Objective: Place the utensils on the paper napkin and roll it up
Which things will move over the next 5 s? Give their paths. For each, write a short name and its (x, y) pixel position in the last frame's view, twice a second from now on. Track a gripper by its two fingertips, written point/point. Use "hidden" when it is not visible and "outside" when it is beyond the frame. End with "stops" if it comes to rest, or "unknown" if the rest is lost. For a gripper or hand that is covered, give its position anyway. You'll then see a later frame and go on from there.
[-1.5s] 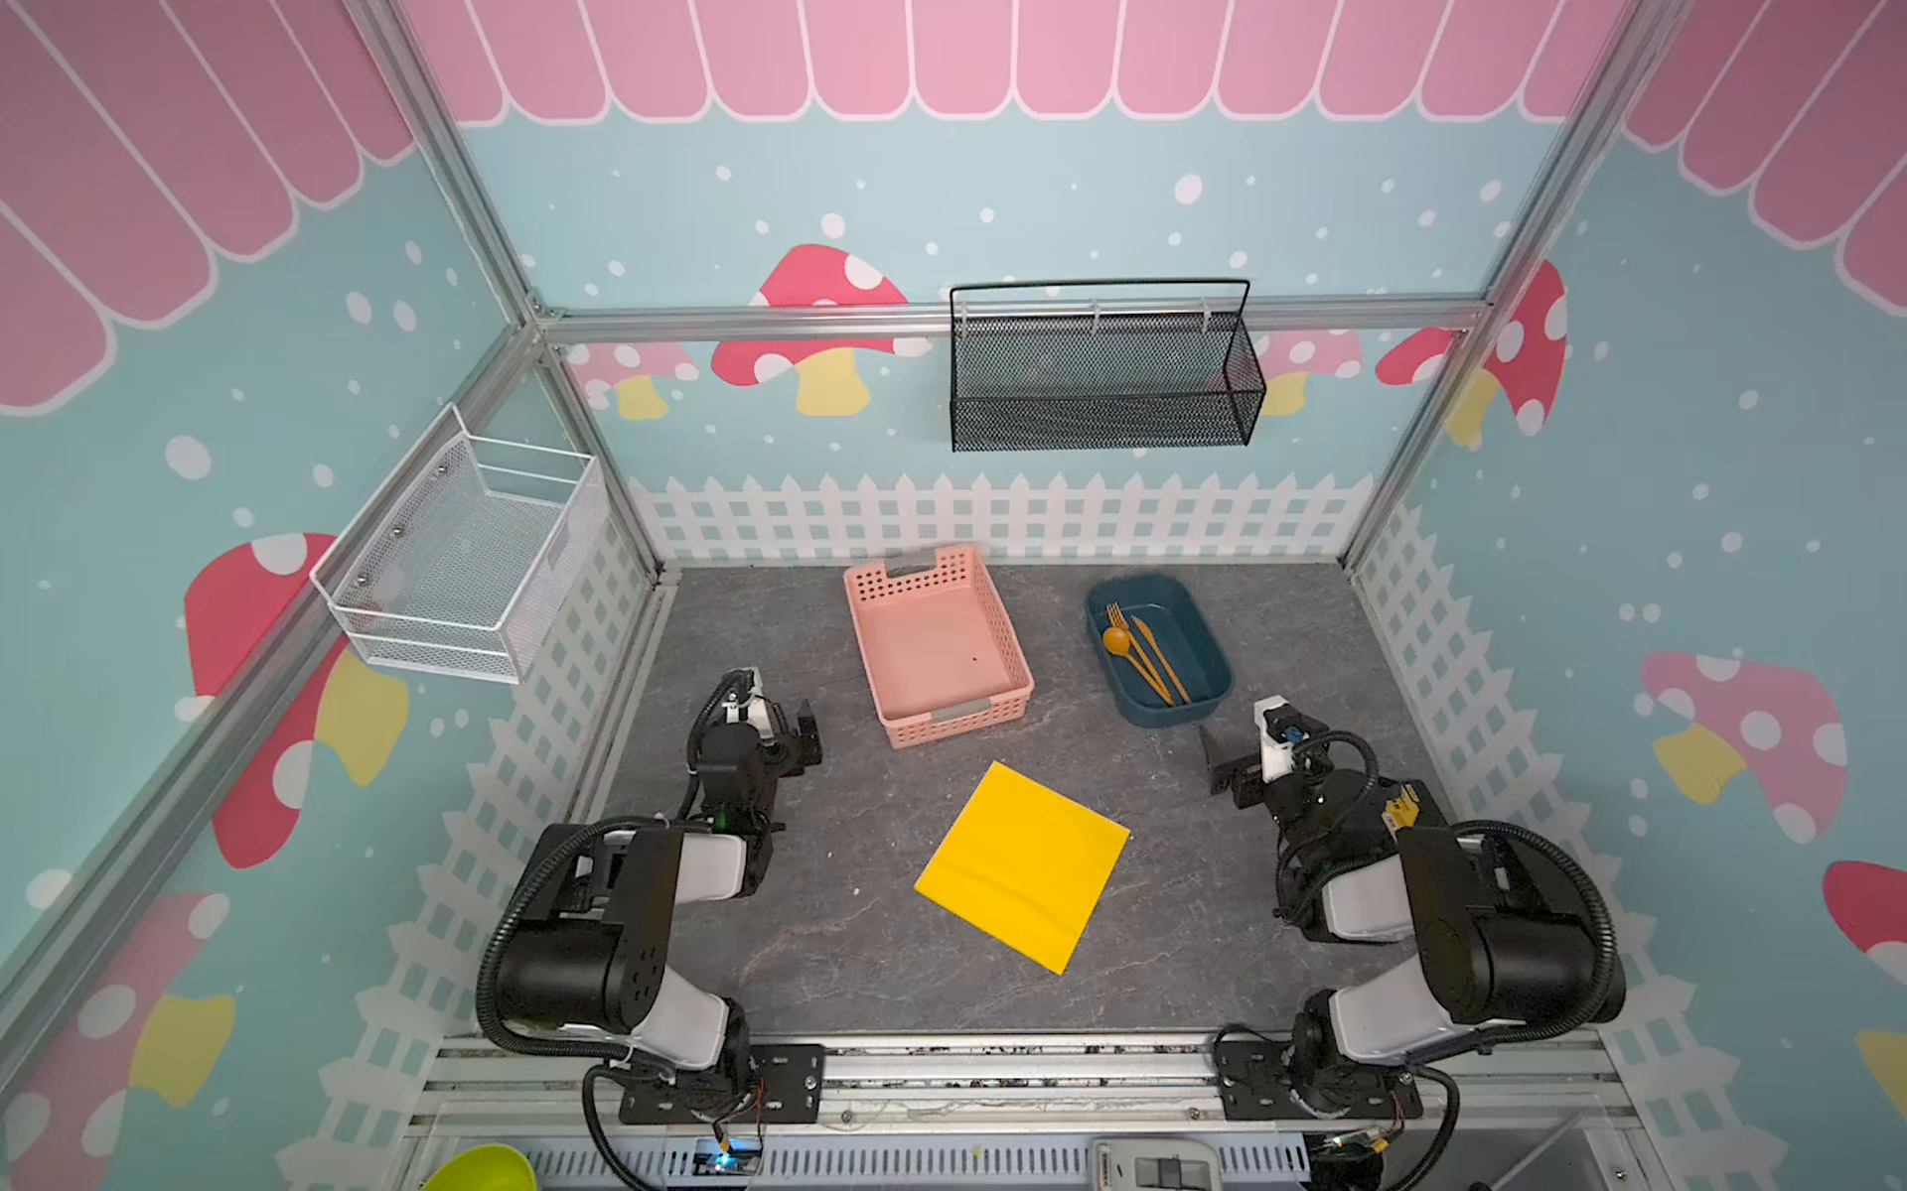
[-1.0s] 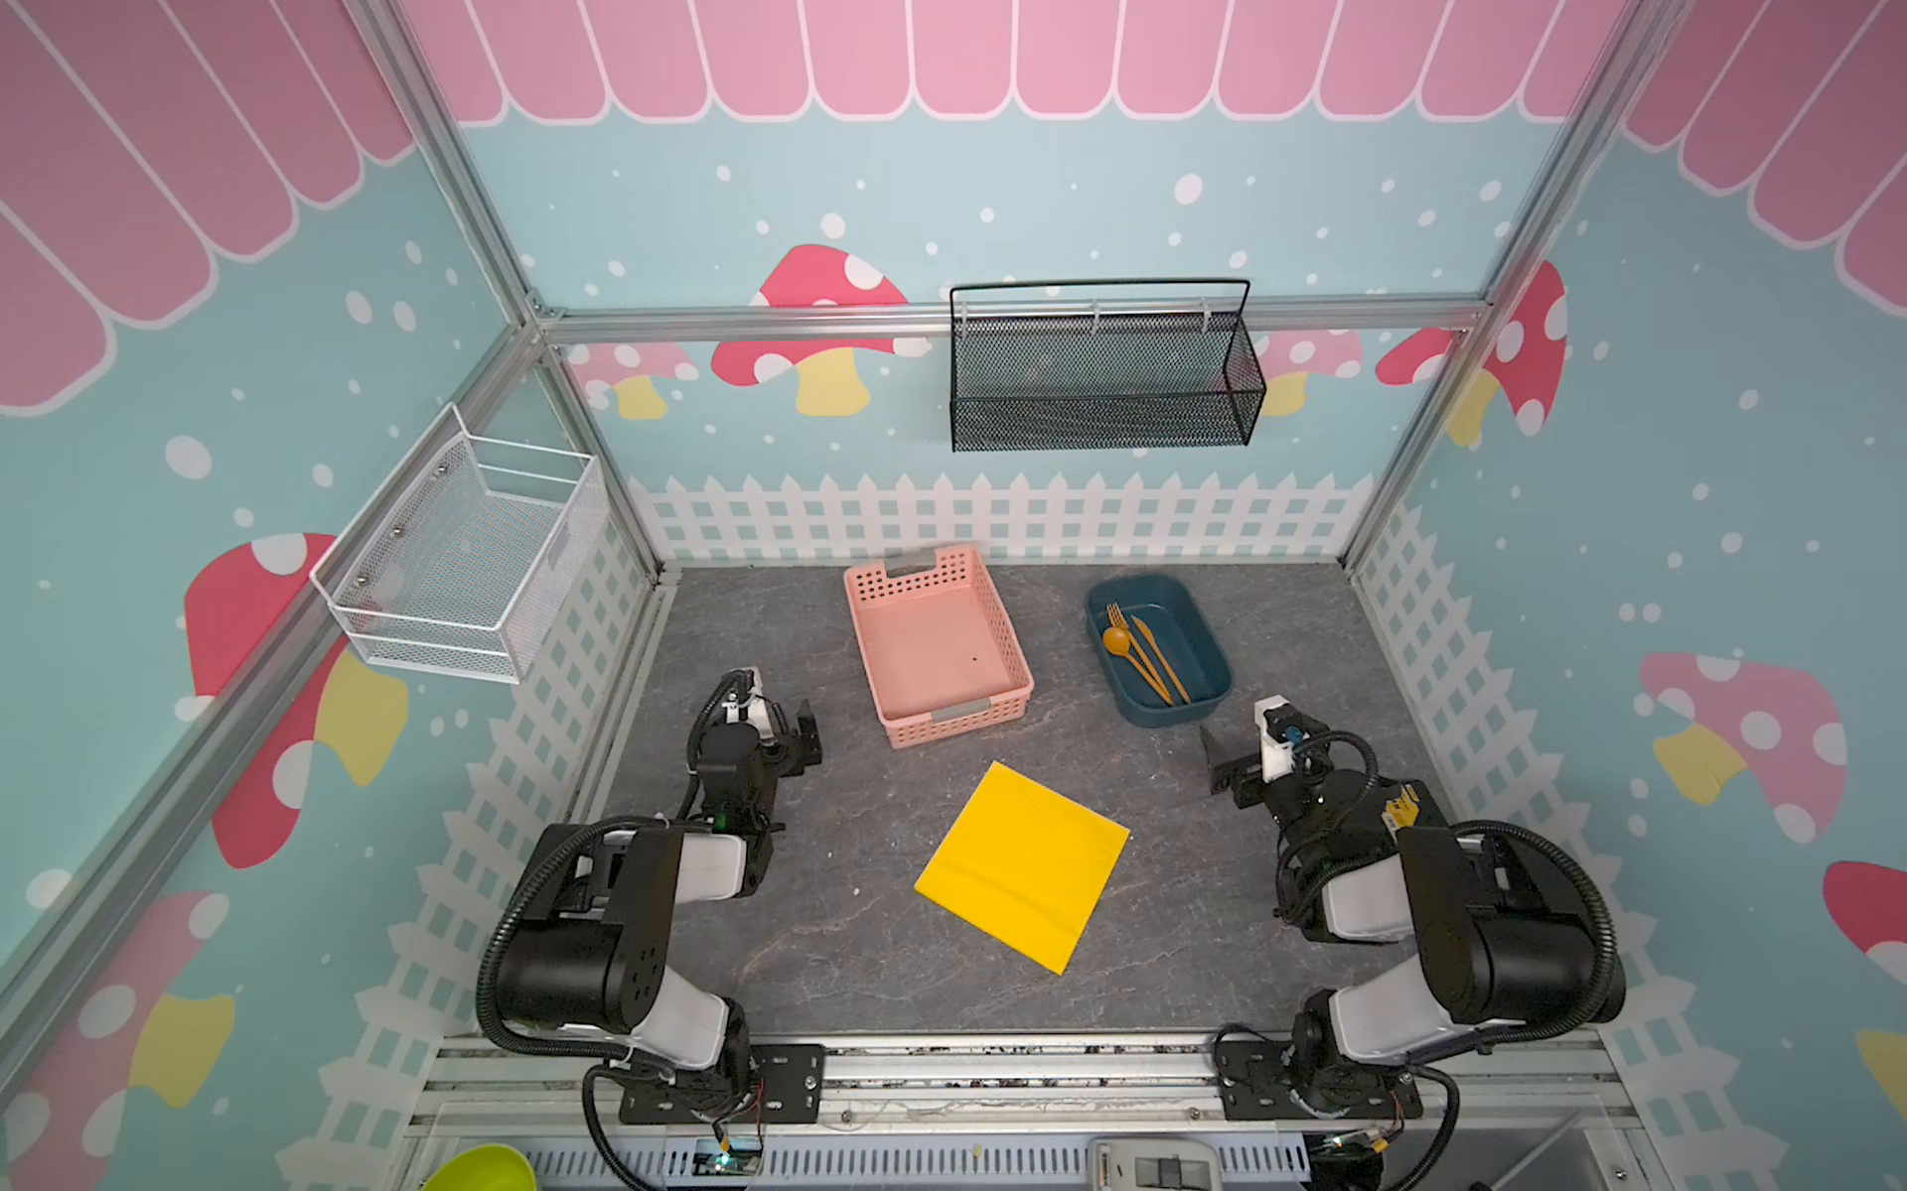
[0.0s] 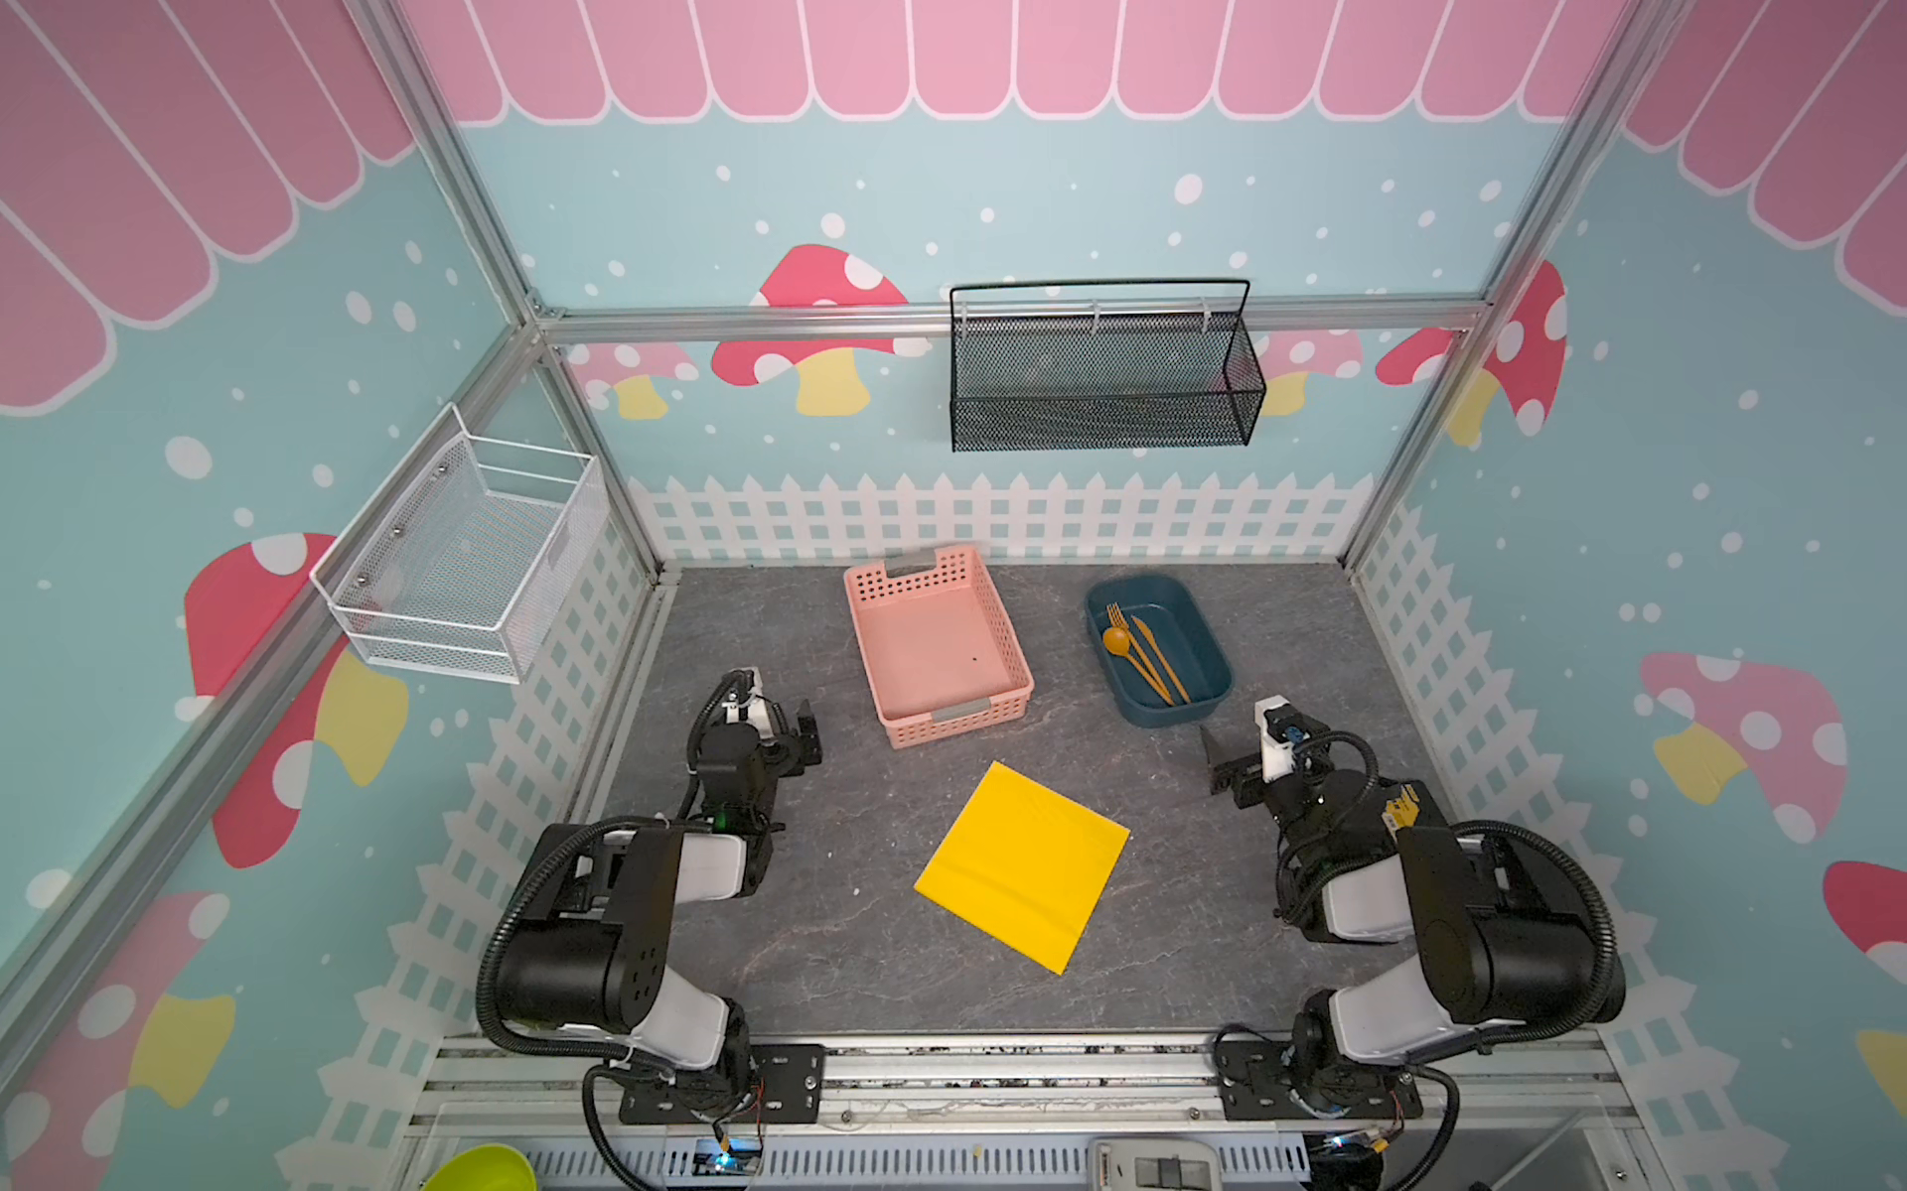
robot's left gripper: (733, 711)/(804, 705) (722, 710)/(795, 700) (748, 673)/(822, 664) (880, 756)/(939, 759) (937, 840)/(967, 838) (943, 861)/(974, 856) (945, 860)/(975, 855) (952, 852)/(982, 847) (934, 838)/(968, 833) (843, 744)/(879, 734) (788, 732)/(825, 723)
robot's right gripper: (1206, 724)/(1275, 707) (1218, 716)/(1290, 704) (1211, 682)/(1273, 673) (1123, 730)/(1148, 726) (1079, 809)/(1092, 810) (1081, 826)/(1092, 829) (1091, 842)/(1102, 845) (1100, 859)/(1111, 863) (1104, 849)/(1117, 855) (1102, 709)/(1117, 712) (1134, 635)/(1147, 637)

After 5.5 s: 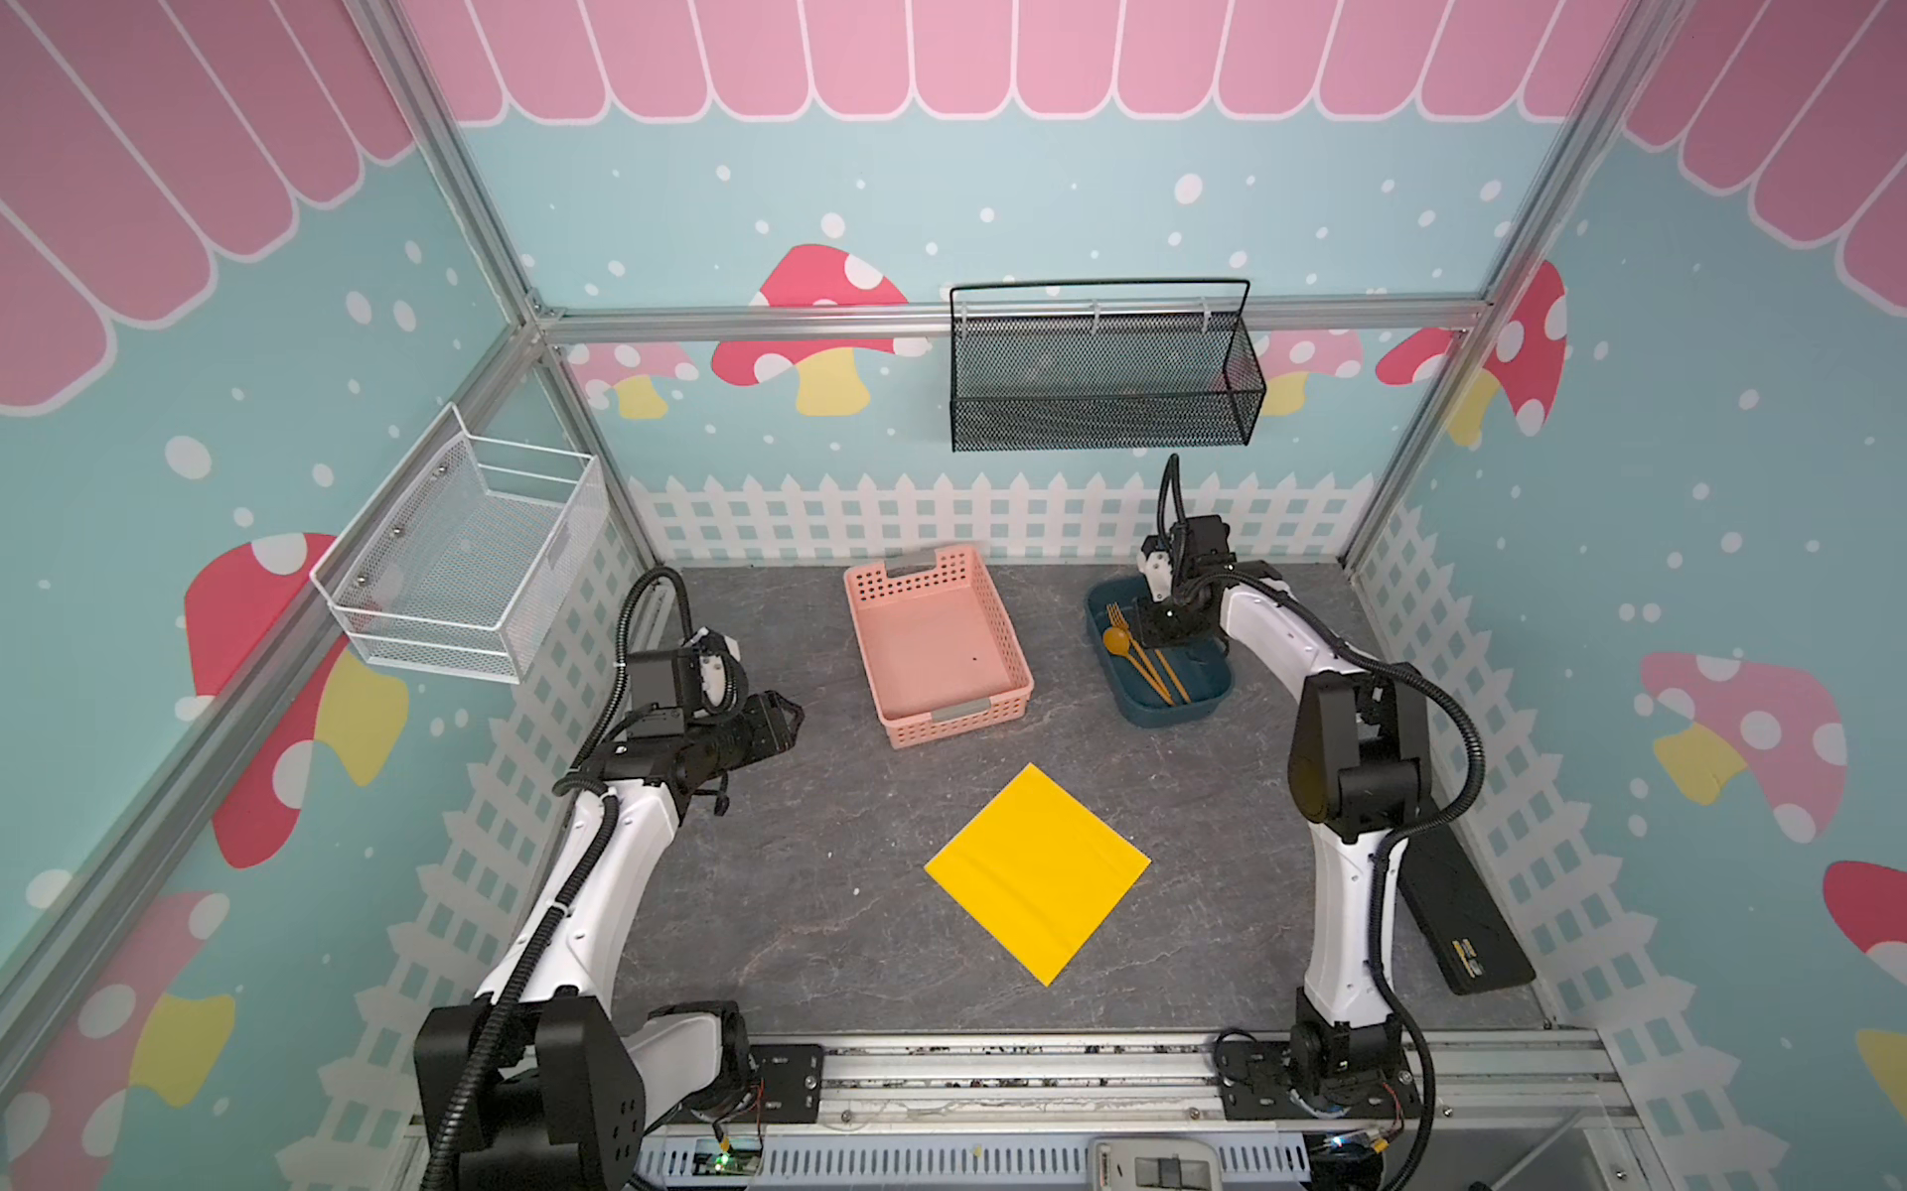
orange spoon: (1132, 661) (1132, 661) (1123, 667) (1123, 667) (1123, 666) (1123, 665) (1123, 664) (1129, 652) (1129, 652) (1095, 754) (1052, 827)
robot's right gripper: (1135, 631)/(1147, 631) (1127, 672)/(1138, 672) (1101, 670)/(1111, 670) (1109, 650)/(1119, 650) (1119, 656)/(1129, 655) (1118, 661)/(1124, 660) (1119, 660)/(1122, 660) (1125, 644)/(1127, 644) (1125, 640)/(1128, 640) (1109, 734)/(1112, 735) (1039, 825)/(1042, 826)

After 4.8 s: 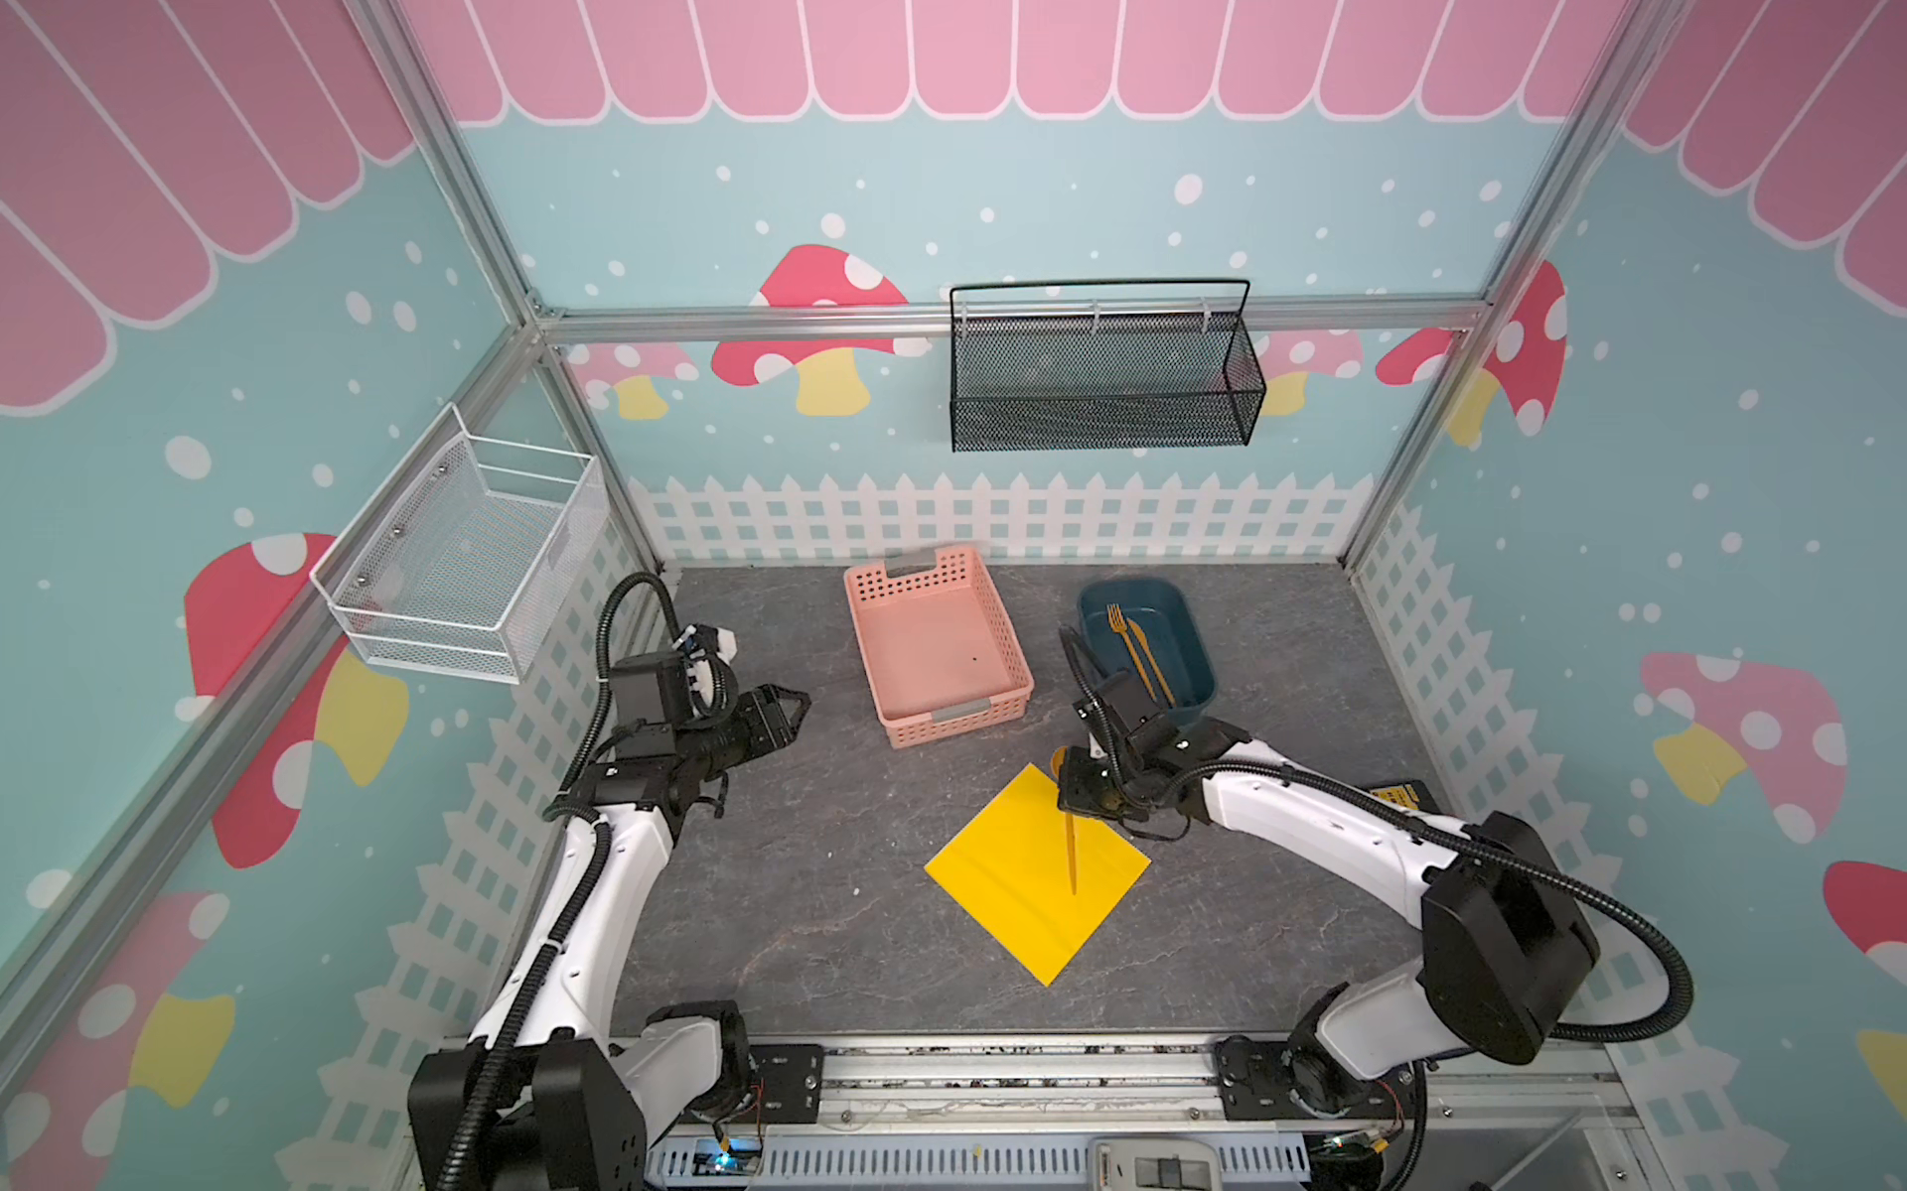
orange spoon: (1067, 816) (1029, 843) (1020, 849) stops
robot's right gripper: (1063, 796)/(1066, 797) (1022, 833)/(1025, 834) (1017, 826)/(1020, 826) stops

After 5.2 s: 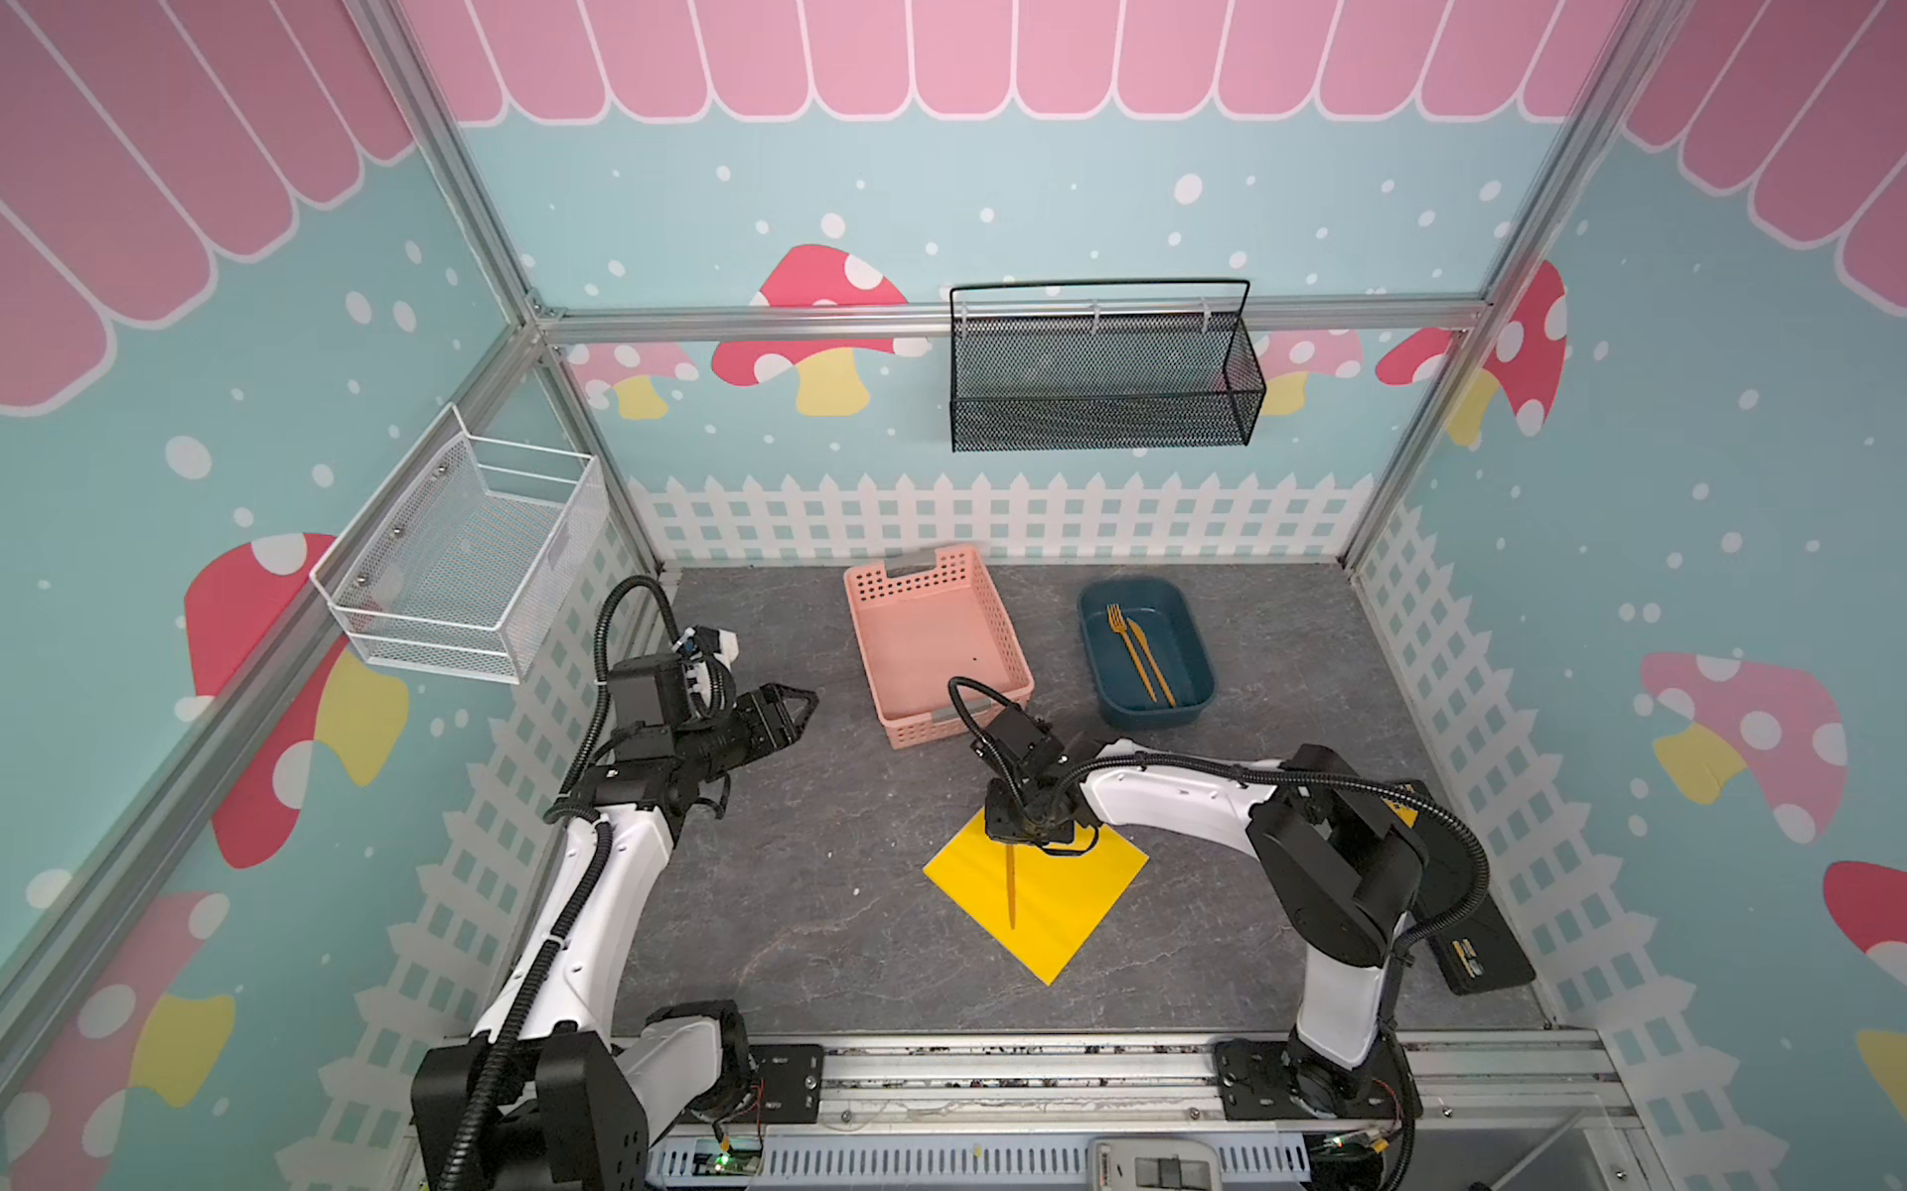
robot's right gripper: (1004, 826)/(1012, 828) (1002, 829)/(1010, 830) (1004, 829)/(1010, 830) (1004, 828)/(1012, 830) (1004, 825)/(1017, 828) (1004, 765)/(1019, 769) (1099, 690)/(1113, 693) (1120, 647)/(1128, 648) stops

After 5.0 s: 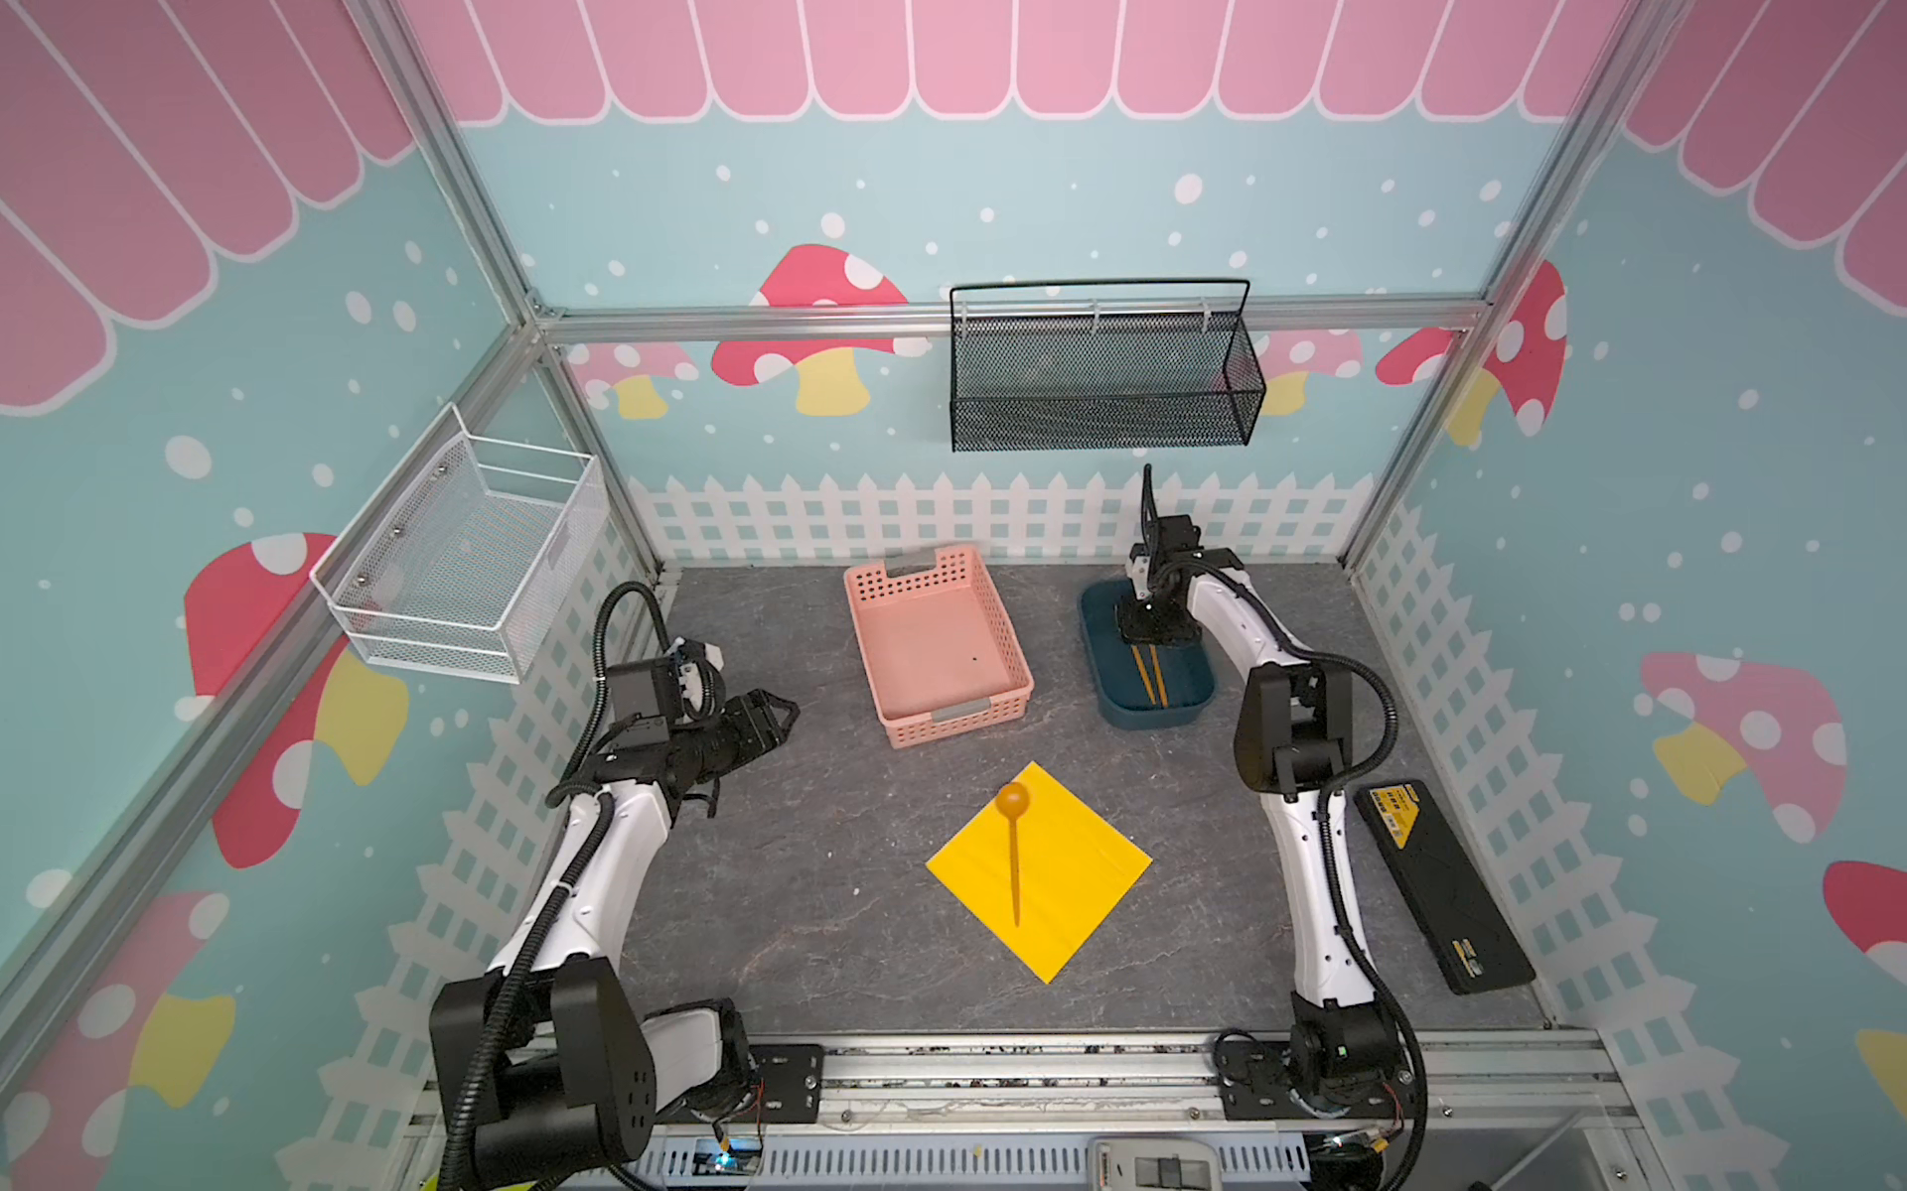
orange fork: (1138, 655) (1135, 655) (1138, 652) (1144, 664) (1150, 670) (1135, 694) (1093, 801) (1059, 831) (1051, 841) stops
robot's right gripper: (1127, 634)/(1132, 635) (1125, 635)/(1128, 635) (1133, 627)/(1136, 627) (1136, 646)/(1139, 647) (1145, 644)/(1147, 645) (1126, 669)/(1129, 669) (1081, 772)/(1083, 772) (1048, 800)/(1051, 801) (1044, 815)/(1047, 815) (1039, 825)/(1041, 825) (1033, 827)/(1036, 828)

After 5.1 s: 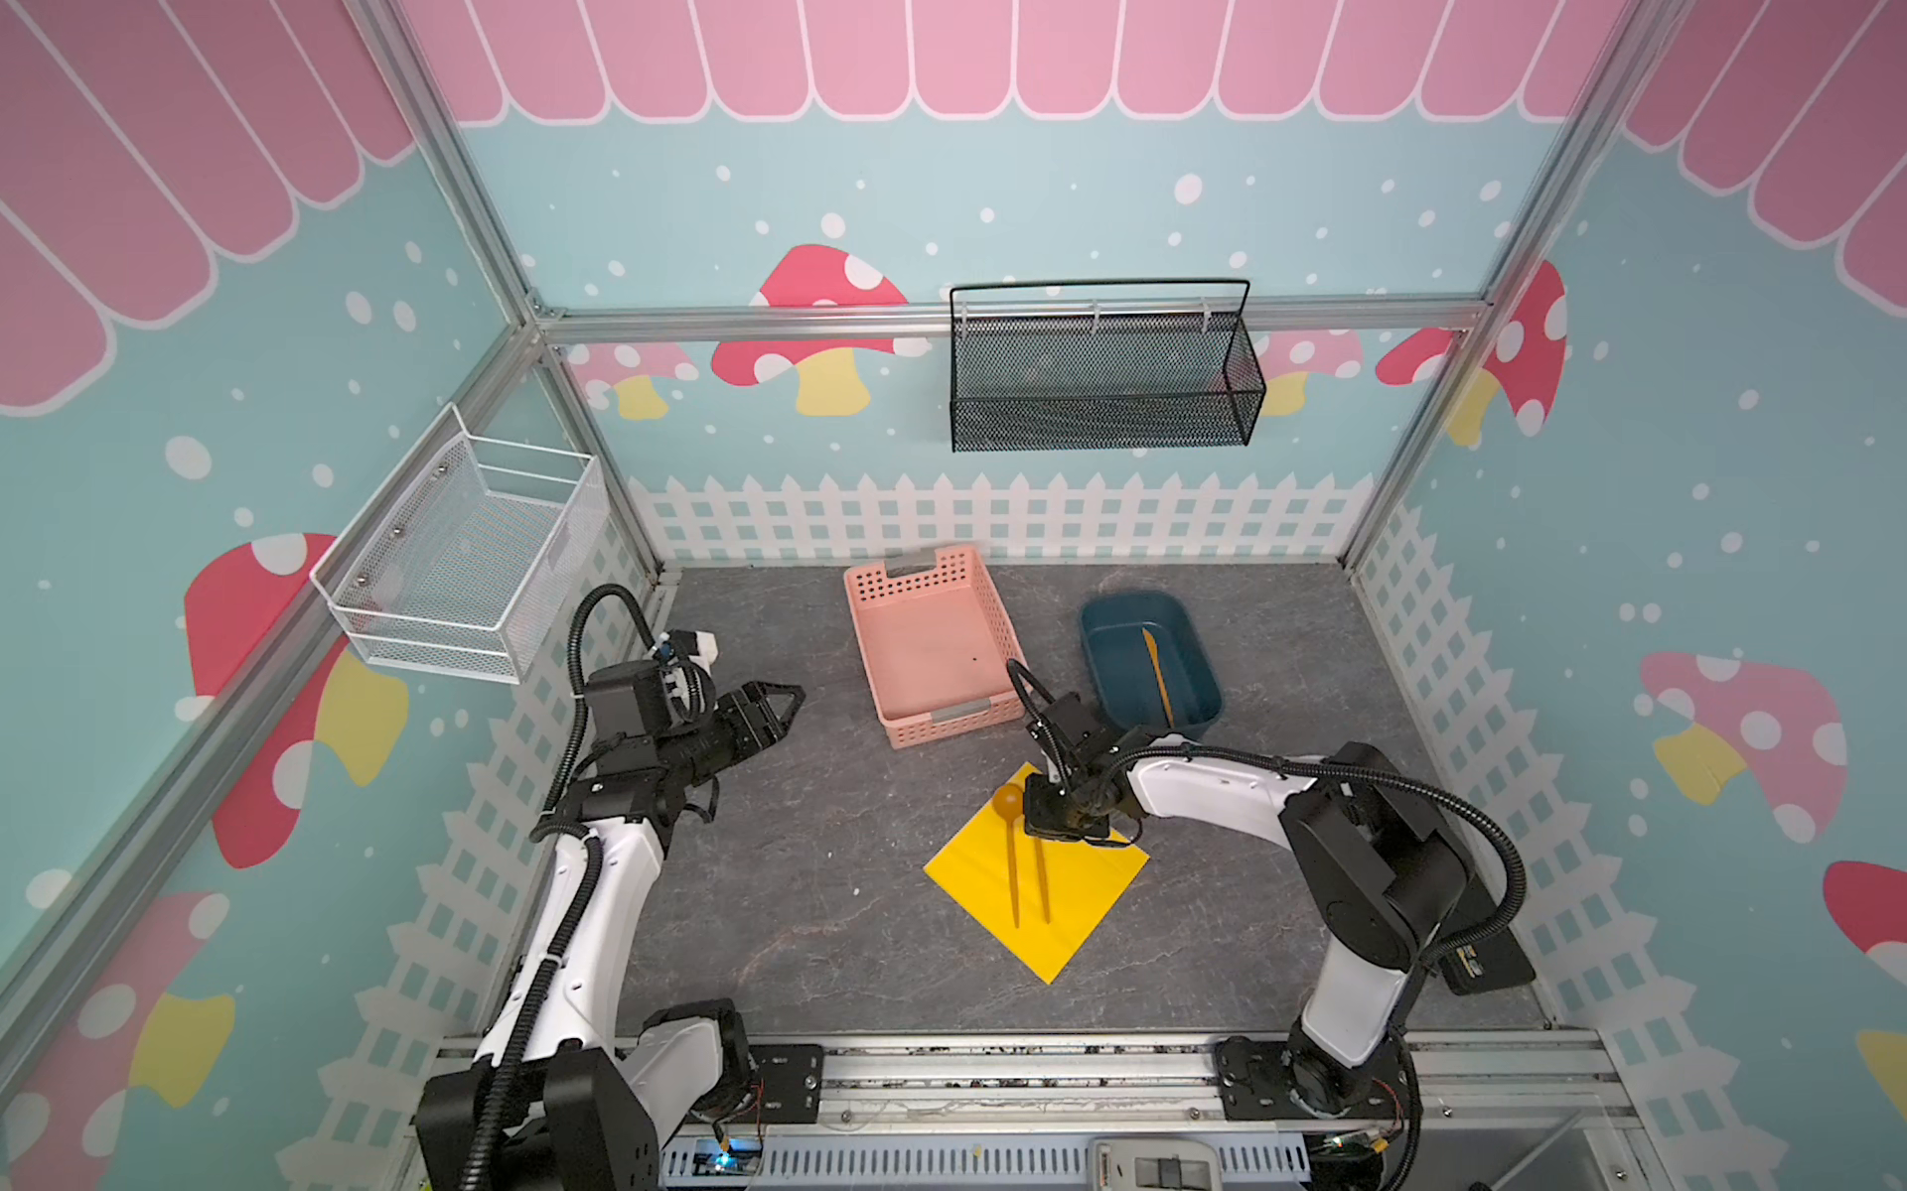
robot's right gripper: (1033, 827)/(1036, 828) (1031, 828)/(1033, 829) (1030, 828)/(1032, 829) (1028, 827)/(1031, 828) (1027, 827)/(1033, 829) (1026, 822)/(1035, 825) (1021, 820)/(1039, 826) (1017, 820)/(1035, 826) (1017, 820)/(1031, 825) (1020, 811)/(1036, 816) (1051, 709)/(1067, 714)

